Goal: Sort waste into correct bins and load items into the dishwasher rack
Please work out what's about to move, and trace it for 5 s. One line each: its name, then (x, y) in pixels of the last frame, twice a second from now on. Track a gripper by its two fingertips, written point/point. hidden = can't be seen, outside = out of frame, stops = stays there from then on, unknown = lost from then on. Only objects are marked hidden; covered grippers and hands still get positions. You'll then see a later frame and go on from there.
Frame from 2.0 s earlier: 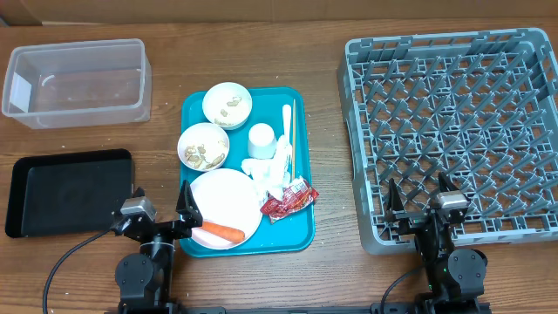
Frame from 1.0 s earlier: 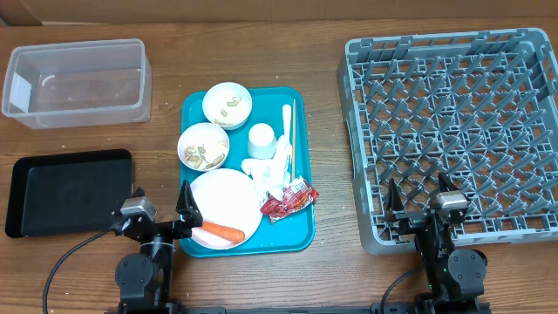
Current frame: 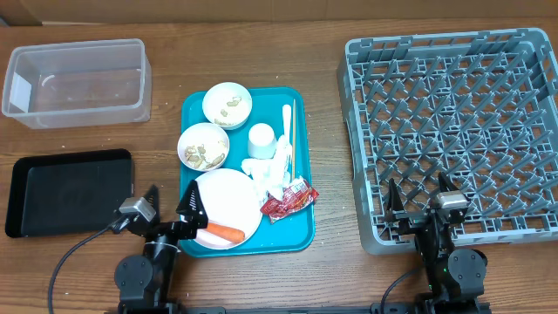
pink bowl: (203, 147) (203, 147) (203, 147) (203, 147) (203, 147) (203, 147) (203, 147) (202, 146) (178, 146) (118, 155) (54, 178)
robot's left gripper: (159, 187)/(194, 181) (152, 185)/(189, 175) (162, 149)/(202, 131) (157, 172)/(194, 152) (159, 160)/(188, 146) (169, 164)/(197, 152) (175, 163)/(188, 158) (179, 156)/(180, 155) (172, 148)/(172, 148) (91, 167)/(91, 167) (19, 204)/(19, 204)

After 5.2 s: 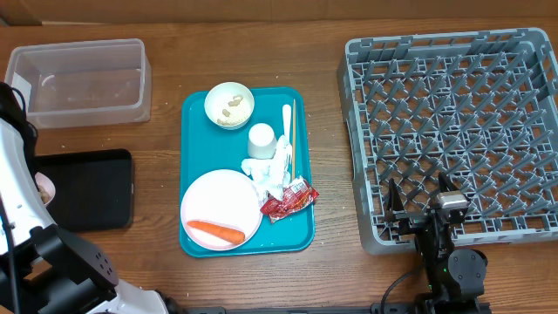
pink bowl: (29, 187) (26, 193) (23, 194) (17, 191) (14, 186) (29, 176) (88, 144) (166, 122) (204, 140) (206, 147) (204, 147)
robot's left gripper: (0, 210)/(1, 210) outside (20, 202)/(20, 202) (5, 186)/(5, 186) (2, 176)/(2, 176) (1, 172)/(1, 172) (36, 155)/(37, 155) (161, 132)/(161, 132) (186, 154)/(187, 154) (175, 147)/(178, 145) (168, 106)/(198, 91)

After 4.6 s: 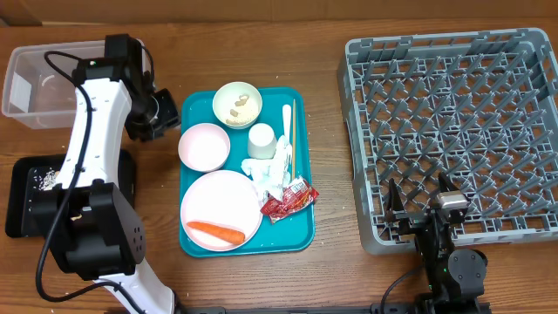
white bowl: (237, 105) (237, 105) (237, 105) (237, 105) (237, 105) (237, 106) (238, 108) (230, 78) (103, 74) (48, 140) hidden
robot's left gripper: (165, 134)/(180, 126) (175, 97)/(206, 85) (197, 92)/(230, 90) (202, 106)/(228, 104) (209, 116)/(226, 115) (210, 110)/(223, 109) (215, 110)/(216, 110) (203, 77)/(203, 77) (67, 83)/(68, 83) outside (11, 204)/(12, 204)

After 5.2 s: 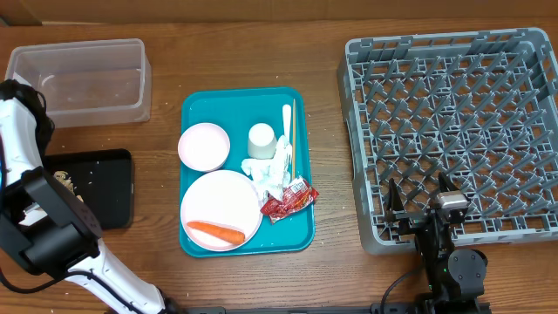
white bowl: hidden (24, 179) (19, 174) (15, 170) (12, 166) (10, 163) (0, 153) (3, 153) (10, 151) (47, 114) (139, 74)
robot's left gripper: (6, 203)/(6, 203) (10, 173)/(10, 173) outside outside outside outside outside outside outside (11, 117)/(12, 117) (139, 56)/(139, 56)

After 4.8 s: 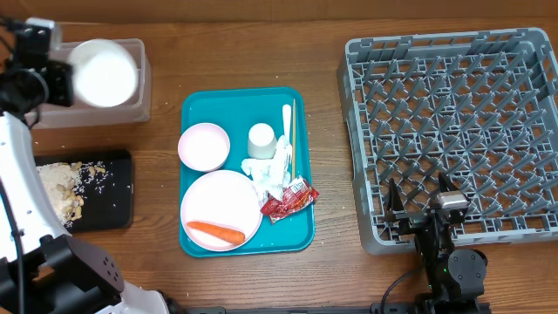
white bowl: (104, 73) (193, 75) (239, 83) (240, 97) (241, 105) stops
carrot: (216, 231) (216, 231) (216, 231) (216, 231) (216, 231) (216, 231) (216, 231) (217, 230) (219, 227) (221, 224) (206, 214)
robot's left gripper: (78, 67)/(78, 67) (210, 59)/(210, 59) (215, 82)/(216, 82) (216, 101)/(216, 100) (211, 103)/(218, 102) (185, 122)/(222, 115) (191, 193)/(231, 167) (212, 245)/(236, 207) (215, 250)/(234, 212) (214, 235)/(225, 212) (221, 229)/(226, 218)

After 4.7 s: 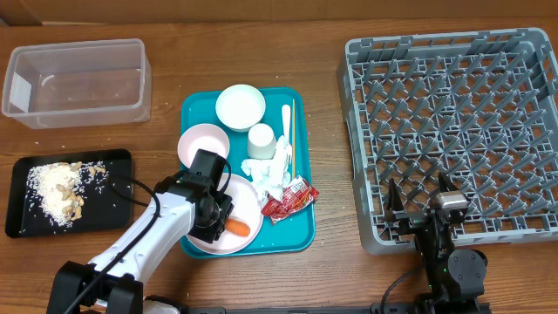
carrot: (222, 223) (192, 206) (163, 188) (107, 190) (92, 194) stops
robot's left gripper: (217, 230)/(223, 216) (219, 226)/(224, 217) (170, 194)/(175, 184) (83, 202)/(83, 192) (87, 206)/(90, 170) (81, 186)/(95, 142) (200, 148)/(240, 132) (245, 131)/(287, 129) (182, 117)/(229, 105) (119, 139)/(165, 112) (281, 171)/(318, 195)

